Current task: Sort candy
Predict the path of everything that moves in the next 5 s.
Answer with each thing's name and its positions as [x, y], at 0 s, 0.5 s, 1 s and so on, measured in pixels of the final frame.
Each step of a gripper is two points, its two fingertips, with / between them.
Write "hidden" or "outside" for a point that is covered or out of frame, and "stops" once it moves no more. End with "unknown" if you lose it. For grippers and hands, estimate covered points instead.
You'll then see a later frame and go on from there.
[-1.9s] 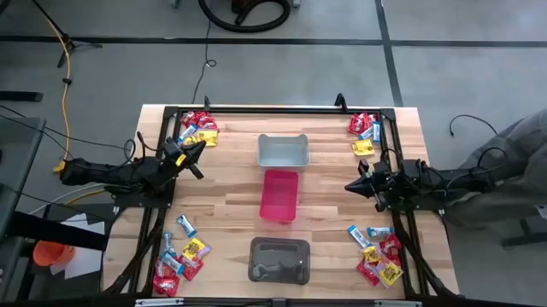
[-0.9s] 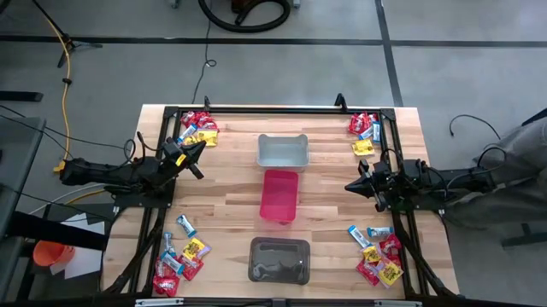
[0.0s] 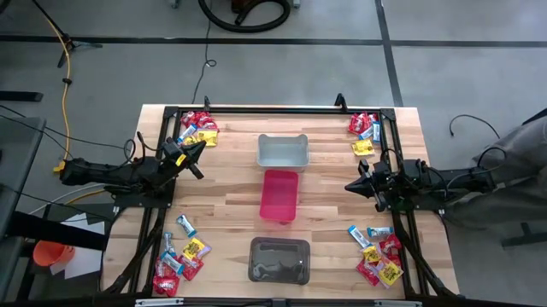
yellow candy packet: [207, 137] [207, 137] [207, 137] [207, 137] [207, 137] [207, 137] [207, 138] [208, 137] [212, 134] [218, 131] [227, 129]
robot's left gripper: [206, 142]/[206, 142] [200, 135]/[200, 135] [208, 119]/[208, 119] [211, 134]/[212, 134] [206, 137]/[213, 137] [204, 142]/[212, 143] [207, 139]/[207, 139] [202, 142]/[208, 142] [200, 146]/[210, 145] [207, 147]/[208, 147] [227, 132]/[227, 132]

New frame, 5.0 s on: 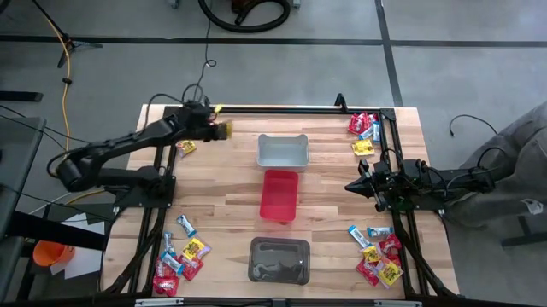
yellow candy packet: [227, 129] [264, 143] [270, 171] [271, 169] [268, 178] [268, 181] [277, 194] [281, 202] stops
robot's left gripper: [227, 132]/[227, 132] [264, 148]/[264, 148] [269, 173]/[269, 173] [270, 171]/[270, 171] [267, 181]/[267, 181] [267, 185]/[267, 185] [279, 189]/[278, 192] [262, 174]/[262, 185] [243, 146]/[248, 154] [243, 144]/[248, 152] [245, 141]/[250, 149]
robot's right gripper: [345, 188]/[345, 188] [345, 188]/[345, 188] [345, 188]/[345, 188] [350, 176]/[350, 176] [357, 141]/[357, 141] [311, 143]/[311, 143] [311, 148]/[311, 148] [318, 150]/[318, 150] [345, 142]/[352, 140] [354, 143]/[367, 141] [352, 151]/[363, 147]

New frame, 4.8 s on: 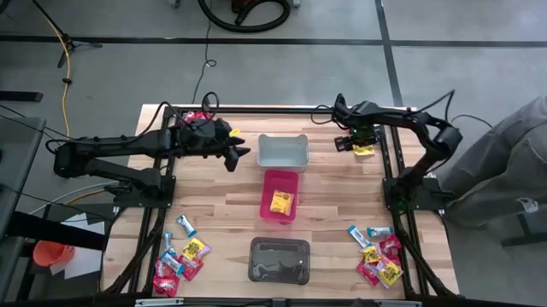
yellow candy packet: [362, 148] [362, 148] [360, 148] [331, 153] [298, 174] [289, 180] [285, 185] [277, 193] stops
robot's left gripper: [245, 142]/[250, 149] [245, 140]/[250, 148] [245, 141]/[250, 147] [245, 140]/[250, 147] [245, 140]/[250, 147] [245, 140]/[250, 147] [245, 141]/[250, 147] [246, 139]/[251, 146] [256, 141]/[258, 150] [256, 148]/[259, 158] [221, 133]/[229, 137]
robot's right gripper: [353, 149]/[365, 146] [351, 153]/[360, 149] [355, 148]/[356, 148] [326, 156]/[326, 156] [295, 185]/[295, 185] [291, 186]/[291, 186] [284, 192]/[286, 184] [283, 190]/[284, 177] [294, 154]/[299, 137] [321, 147]/[328, 135] [319, 142]/[327, 131]

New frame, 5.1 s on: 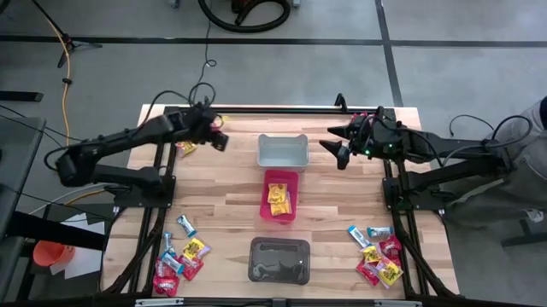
yellow candy packet: [186, 147] [186, 147] [186, 147] hidden [238, 140] [268, 177] [277, 180] [279, 180] [279, 179] [281, 198] [279, 202]
robot's left gripper: [212, 134]/[221, 138] [193, 140]/[202, 144] [183, 152]/[192, 156] [197, 156]/[198, 156] [243, 146]/[243, 146] [270, 182]/[270, 182] [278, 185]/[278, 187] [279, 181]/[278, 192] [277, 182]/[276, 195] [278, 181]/[276, 194] [262, 149]/[262, 163]

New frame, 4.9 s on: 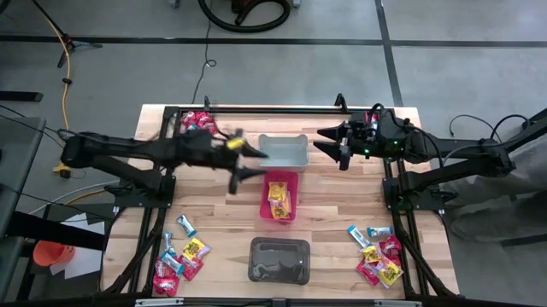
yellow candy packet: [371, 254] [371, 254] hidden hidden hidden hidden [322, 208] [287, 182] [283, 183] [285, 186] [286, 187]
robot's left gripper: [267, 155]/[267, 169] [252, 139]/[251, 151] stops
robot's right gripper: [313, 143]/[317, 132] [313, 151]/[316, 140] [352, 236]/[360, 227] [365, 255]/[379, 246] [368, 256]/[377, 249] [376, 246]/[376, 246] [322, 205]/[322, 205] [291, 179]/[291, 179] [286, 184]/[286, 184] [287, 188]/[287, 188] [289, 190]/[289, 184]

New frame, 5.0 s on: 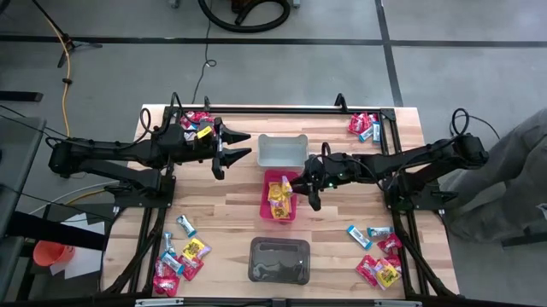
yellow candy packet: [286, 187] [280, 194] [279, 193] [282, 200] stops
yellow candy packet: [196, 249] [196, 249] [196, 249] [196, 249] [196, 249] [196, 249] [196, 249] hidden hidden [286, 188] [283, 190]
robot's left gripper: [251, 137]/[252, 149] [251, 137]/[252, 149] [251, 137]/[252, 149] [252, 139]/[252, 151] [247, 169]/[248, 180] [208, 221]/[215, 230] [195, 246]/[203, 254] [203, 252]/[203, 253] [221, 217]/[221, 217] [282, 184]/[282, 184] [286, 194]/[286, 194]
robot's right gripper: [289, 190]/[289, 184] [288, 195]/[288, 180] [286, 193]/[287, 178] [282, 190]/[284, 174] [324, 193]/[327, 177] [337, 182]/[344, 170] [337, 182]/[344, 170] [337, 182]/[344, 169] [336, 182]/[342, 169] [328, 171]/[335, 159] [326, 170]/[333, 158]

